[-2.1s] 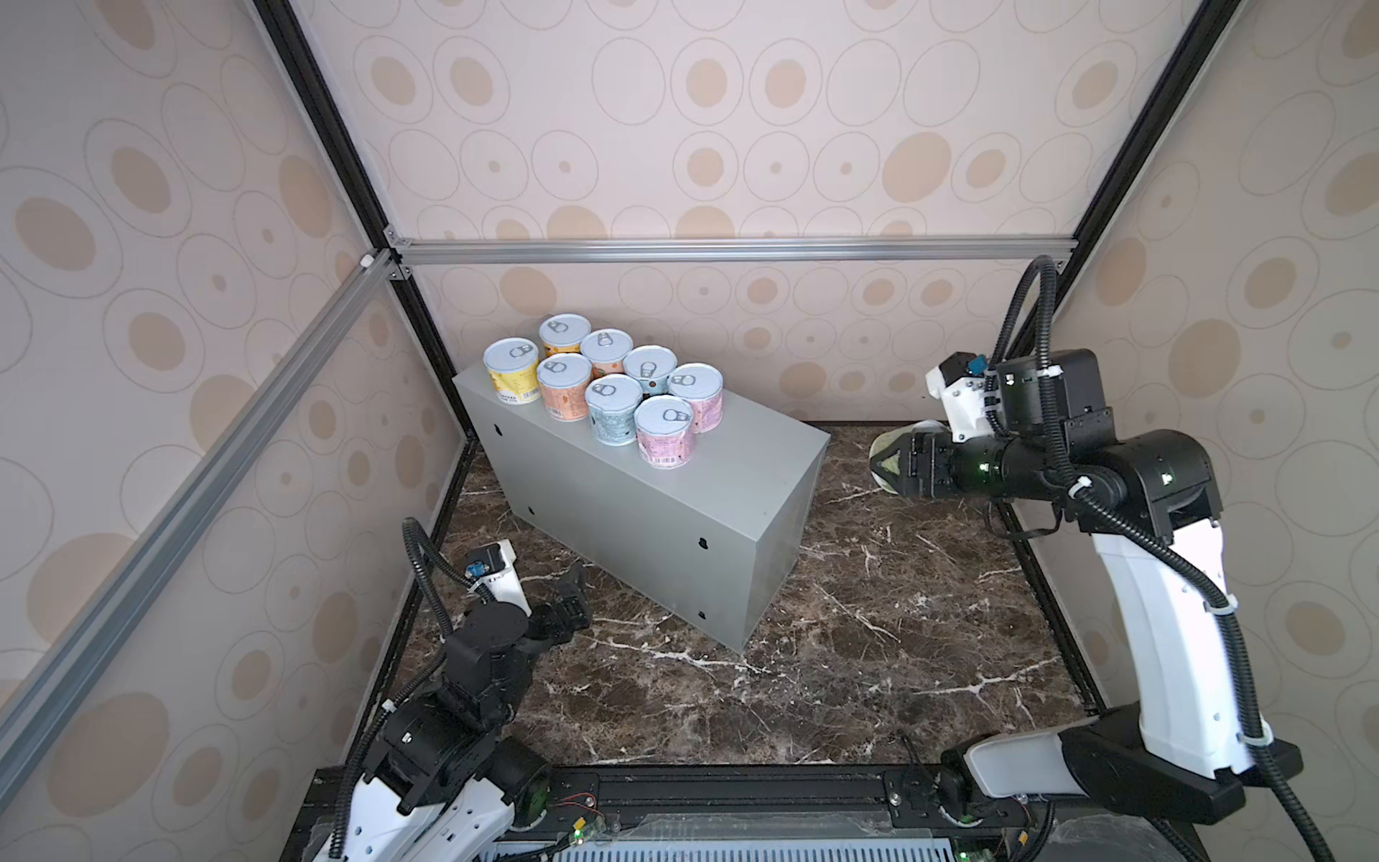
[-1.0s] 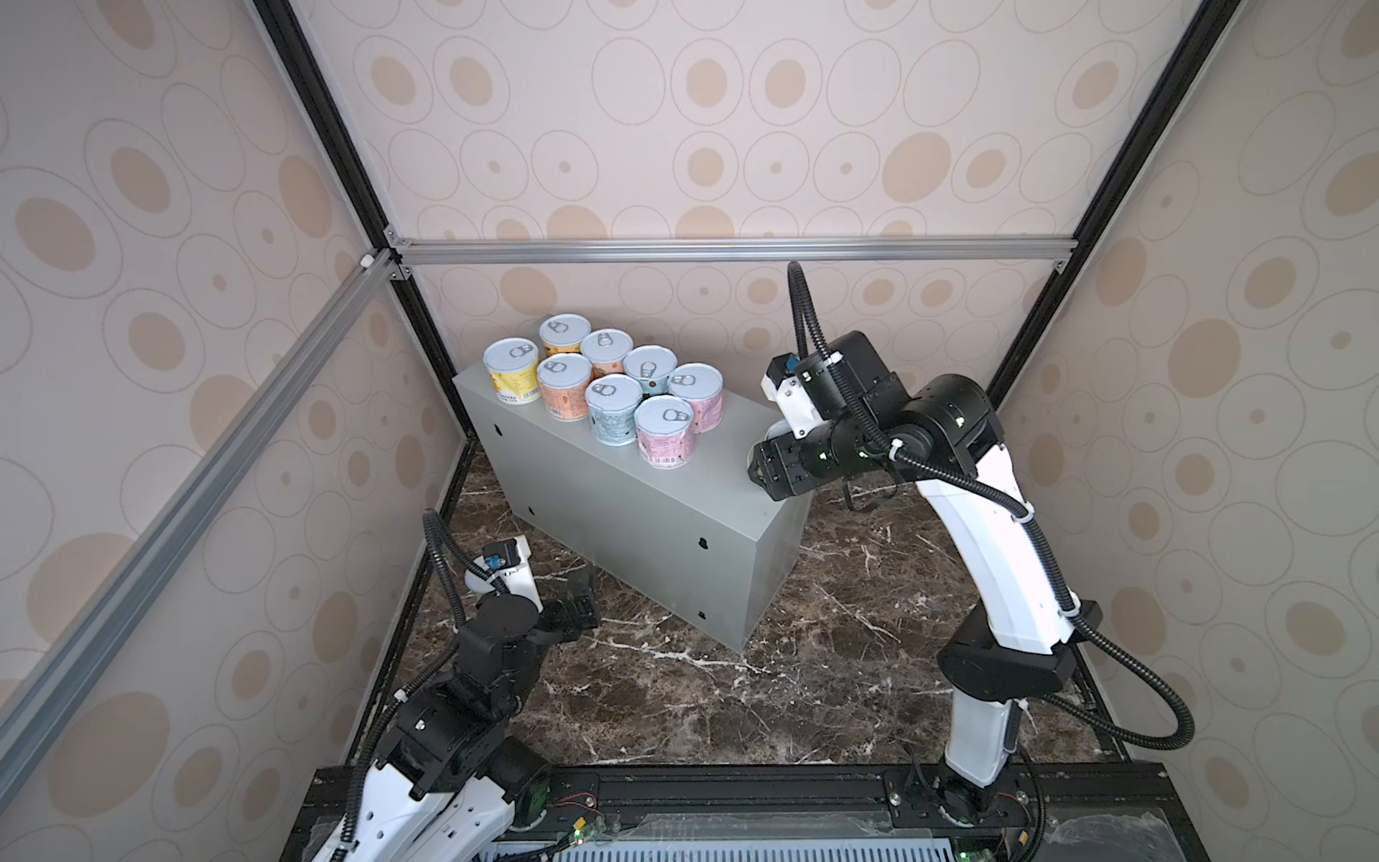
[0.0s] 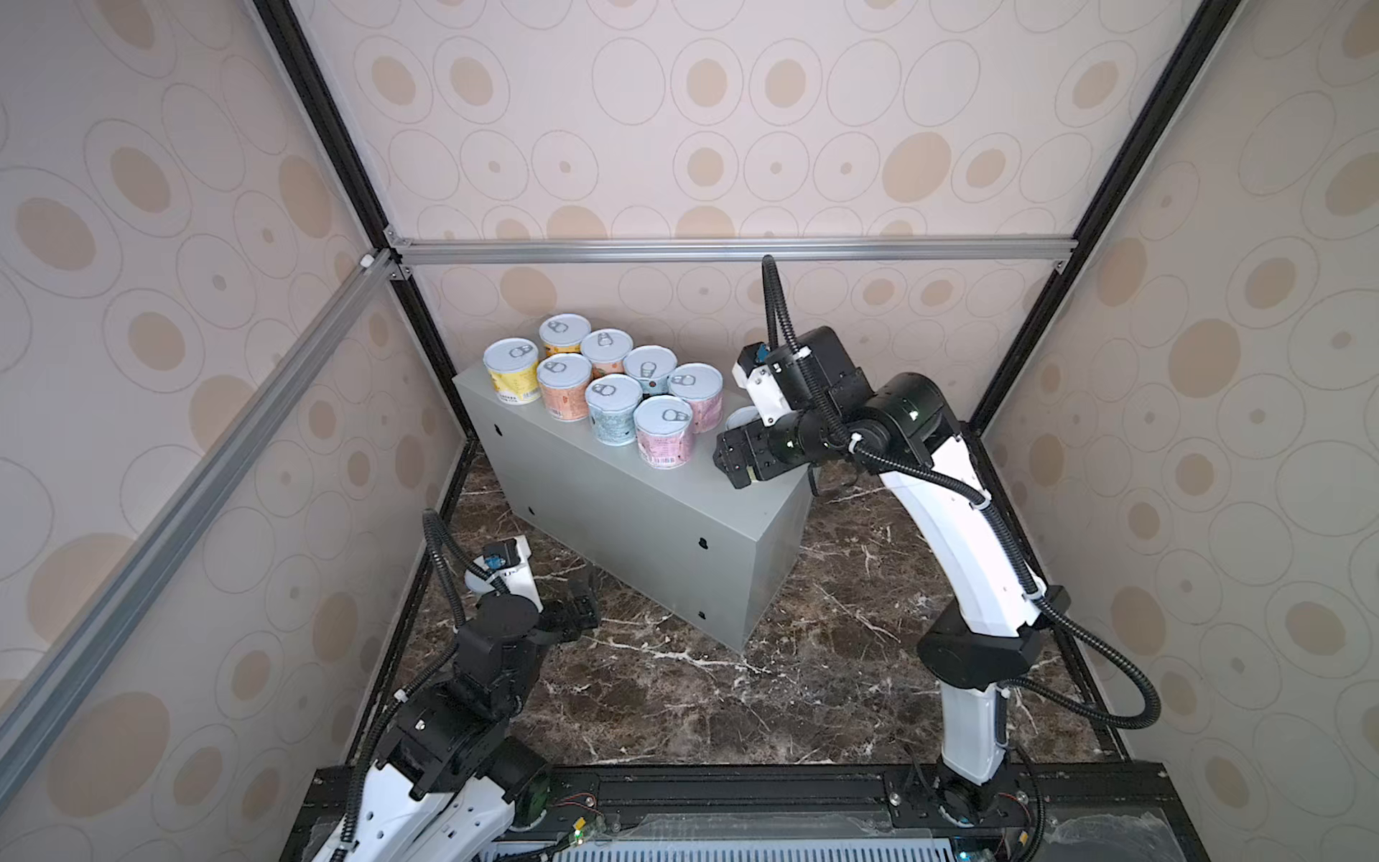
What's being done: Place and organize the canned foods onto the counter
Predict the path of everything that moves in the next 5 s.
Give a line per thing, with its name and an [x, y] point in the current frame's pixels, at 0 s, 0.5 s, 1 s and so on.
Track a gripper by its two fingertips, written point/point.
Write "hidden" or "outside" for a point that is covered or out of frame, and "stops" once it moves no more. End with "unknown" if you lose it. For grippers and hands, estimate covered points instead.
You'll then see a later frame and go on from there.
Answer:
left gripper: [526, 567]/[586, 565] [525, 567]/[585, 565] [523, 567]/[584, 565] [522, 567]/[582, 565] [520, 567]/[581, 565] [516, 553]/[575, 552] [501, 529]/[559, 526] [477, 521]/[533, 512] [474, 523]/[528, 512] [472, 541]/[524, 532] [473, 565]/[525, 557]
right gripper: [715, 457]/[761, 420] [748, 468]/[783, 437] [771, 474]/[799, 449] [757, 464]/[783, 441] [743, 454]/[768, 433] [764, 454]/[787, 435] [820, 486]/[843, 466] [851, 543]/[875, 521] [842, 564]/[868, 541] [833, 562]/[861, 540] [830, 560]/[858, 539]

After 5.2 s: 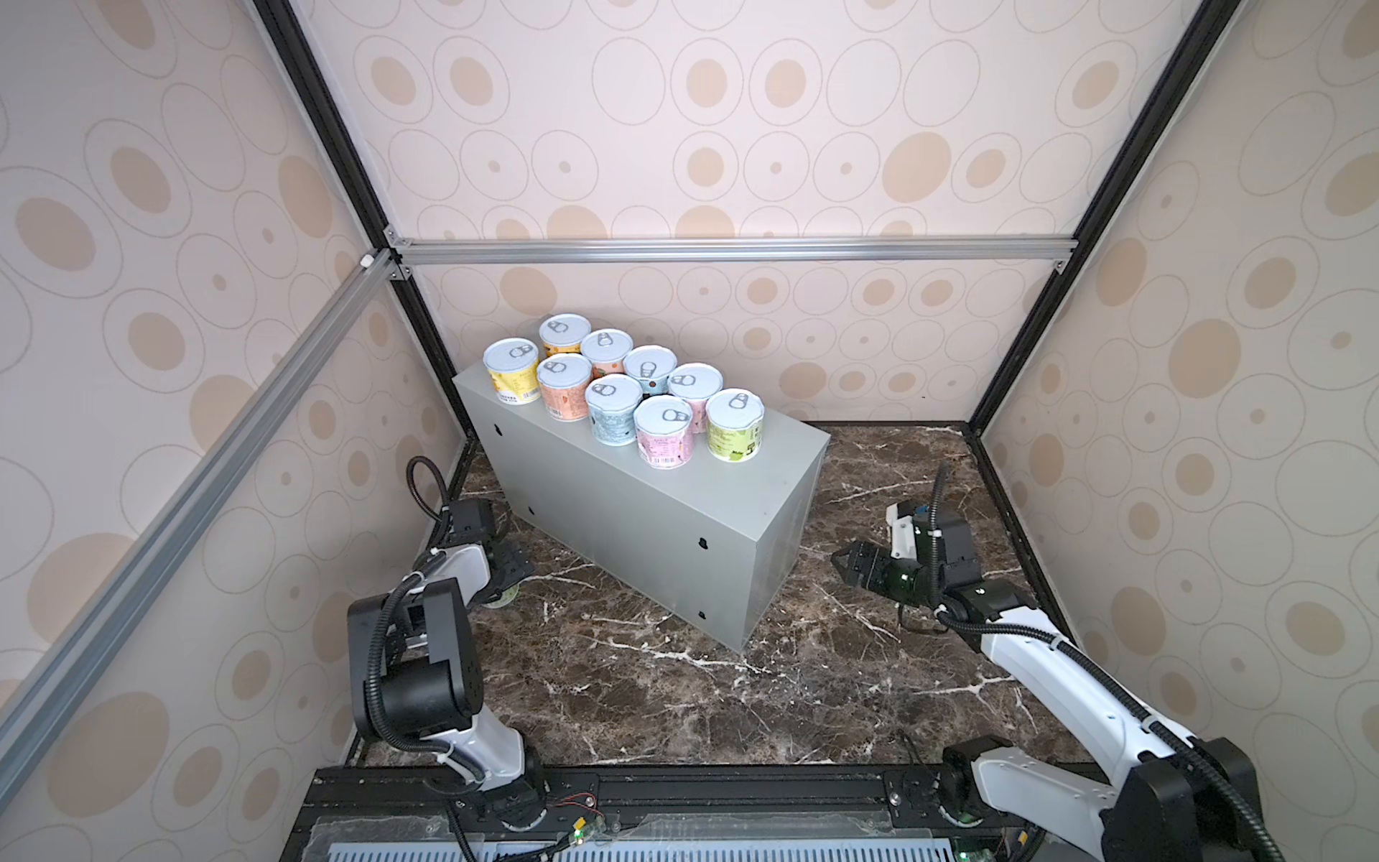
green can: [496, 584] [496, 584] hidden hidden hidden [549, 470] [565, 459] [608, 465] [661, 469] [708, 471] [733, 472]
left gripper: [474, 575]/[526, 567] [476, 581]/[524, 570] [477, 561]/[524, 550] [478, 535]/[525, 525] [509, 497]/[552, 494] [547, 455]/[584, 463] [575, 442]/[610, 453] [621, 448]/[653, 463] [673, 456]/[704, 477] [709, 455]/[748, 482] [723, 449]/[774, 478]
right gripper: [830, 560]/[858, 539] [830, 560]/[858, 539] [830, 560]/[858, 539] [830, 560]/[858, 539] [846, 560]/[872, 539] [866, 560]/[890, 539] [873, 537]/[899, 515] [873, 537]/[899, 515] [869, 538]/[895, 516] stops

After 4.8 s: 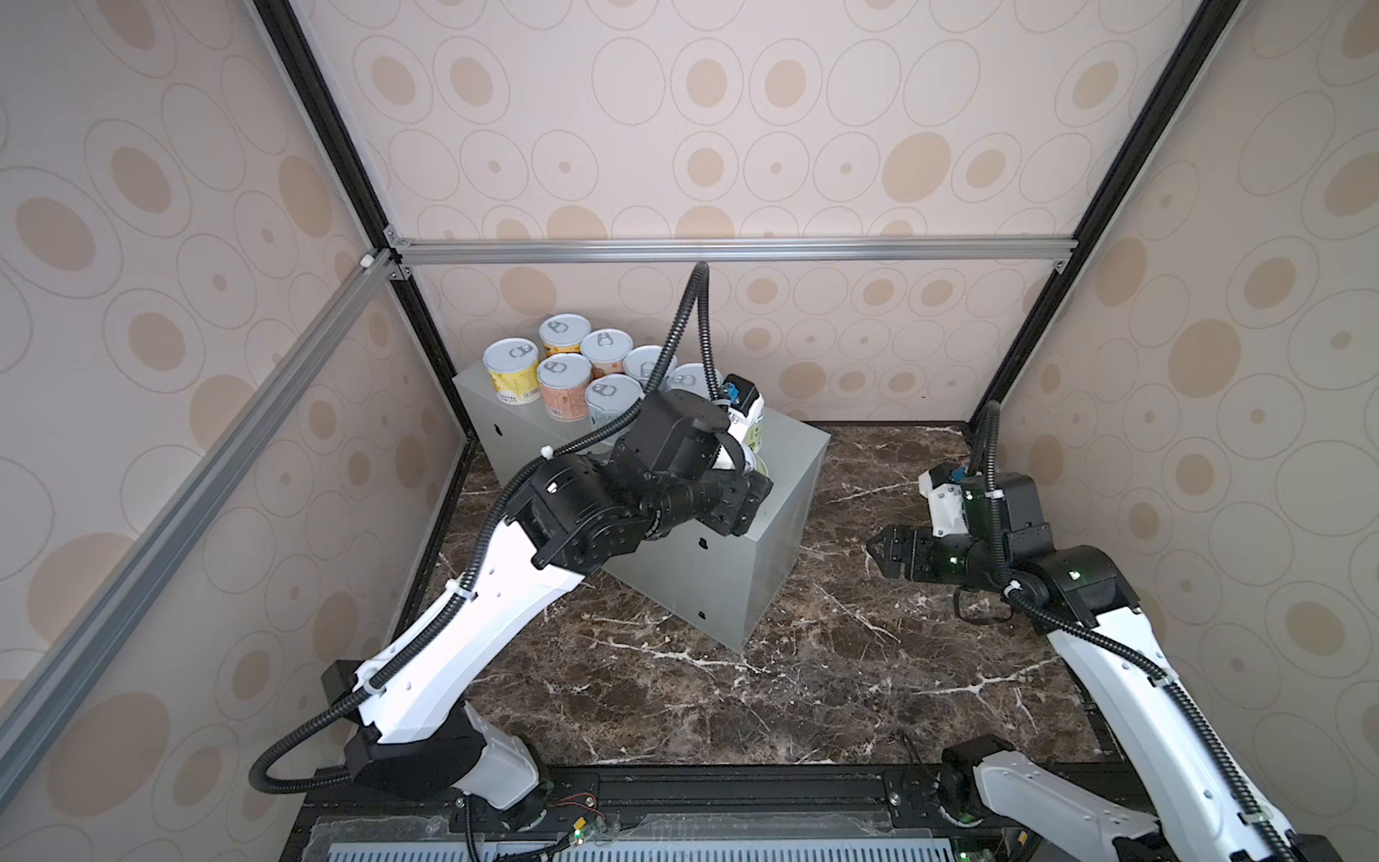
left gripper: [724, 450]/[771, 481] [722, 446]/[778, 474] [722, 437]/[784, 461] [689, 425]/[745, 437] [578, 504]/[642, 511] [582, 558]/[641, 565] [583, 577]/[639, 583] [582, 572]/[638, 578] [582, 568]/[638, 575] [581, 567]/[637, 573] [570, 563]/[625, 569]
right gripper: [864, 545]/[890, 524] [866, 547]/[892, 528] [877, 543]/[907, 530] [875, 534]/[924, 522] [832, 539]/[879, 511] [778, 530]/[827, 498] [743, 516]/[792, 487] [722, 499]/[768, 476] [714, 485]/[757, 465] [708, 478]/[752, 457] [726, 487]/[769, 467]

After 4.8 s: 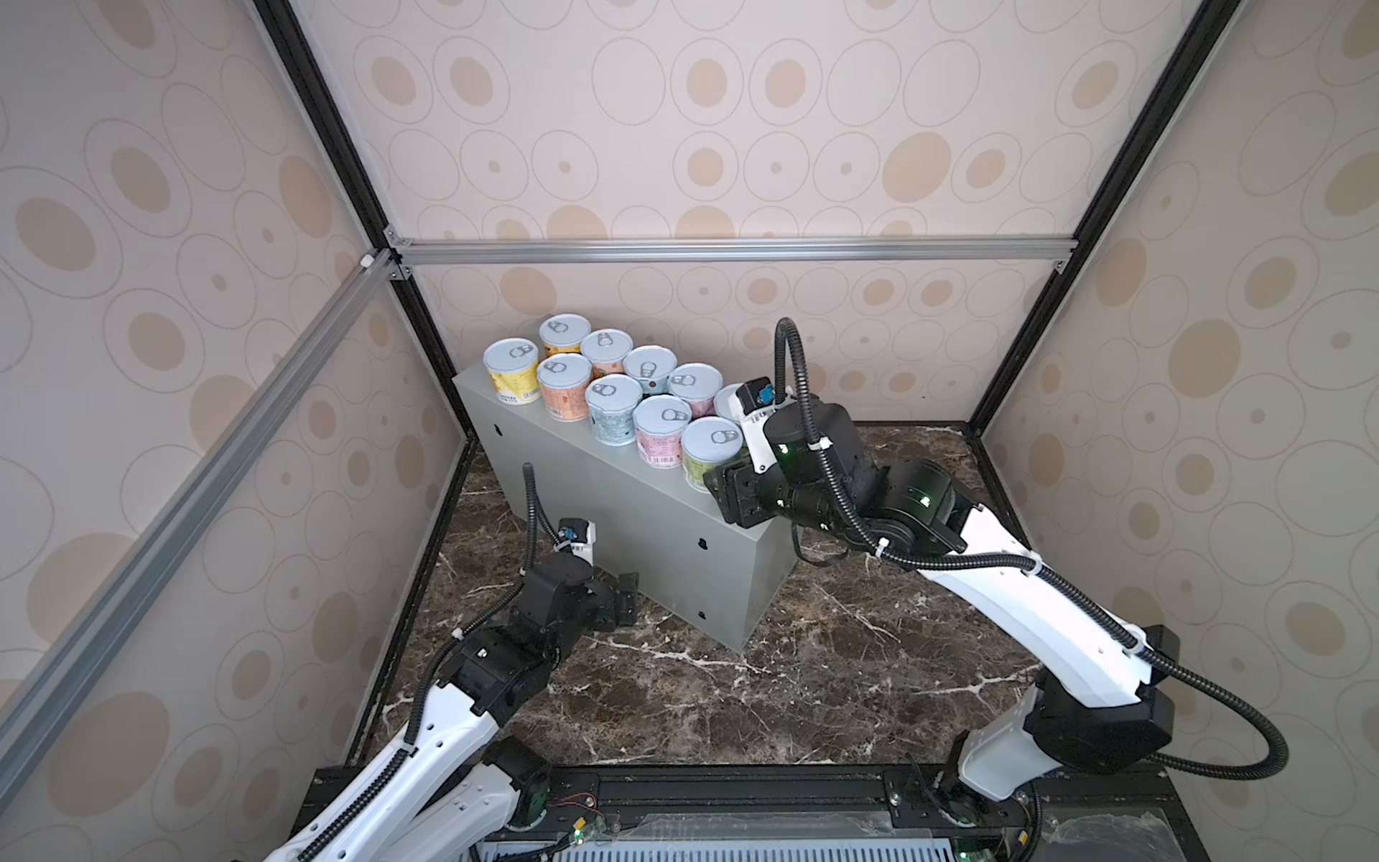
left gripper: [580, 567]/[636, 573] [556, 558]/[609, 562] [533, 548]/[583, 552] [510, 545]/[558, 544] [511, 544]/[561, 542] [518, 538]/[568, 534] [504, 528]/[554, 524] [509, 550]/[558, 545] [522, 539]/[570, 536] stops
right gripper: [705, 476]/[748, 455] [758, 504]/[801, 485] [811, 532]/[854, 516] [856, 557]/[903, 544] [877, 548]/[928, 542] [904, 538]/[954, 539] [916, 537]/[965, 541] [905, 558]/[955, 562] [894, 539]/[944, 544] [888, 528]/[937, 532] [888, 528]/[937, 532]

